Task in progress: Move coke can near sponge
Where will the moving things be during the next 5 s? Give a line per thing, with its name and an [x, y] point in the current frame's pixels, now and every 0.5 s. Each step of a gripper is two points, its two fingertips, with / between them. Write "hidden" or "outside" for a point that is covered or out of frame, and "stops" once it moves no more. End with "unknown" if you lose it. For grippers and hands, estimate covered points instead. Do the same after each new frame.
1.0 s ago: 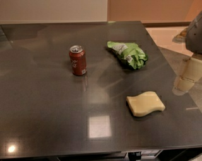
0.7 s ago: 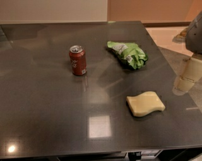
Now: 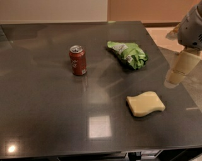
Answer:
red coke can: [78, 60] [78, 60] [78, 60] [78, 60] [78, 60] [78, 60] [78, 60] [78, 60] [79, 59] [83, 59] [90, 59]
robot gripper: [170, 85]/[169, 37] [149, 77]/[152, 34] [126, 69]/[134, 31] [106, 66]/[118, 32] [91, 66]/[102, 35] [81, 67]/[92, 37] [75, 67]/[86, 39] [73, 66]/[82, 43] [76, 62]/[80, 53] [80, 62]/[84, 52] [88, 63]/[92, 53]

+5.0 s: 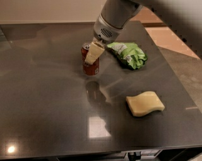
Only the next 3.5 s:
red coke can: [90, 59] [99, 63] [108, 70] [115, 76] [120, 78] [123, 79] stops
robot gripper: [88, 63]/[92, 53] [98, 68]/[101, 57] [107, 75]/[109, 64] [114, 81]/[116, 69] [119, 83]/[121, 71] [122, 85]/[124, 72] [121, 89]/[125, 67] [120, 94]/[126, 61]

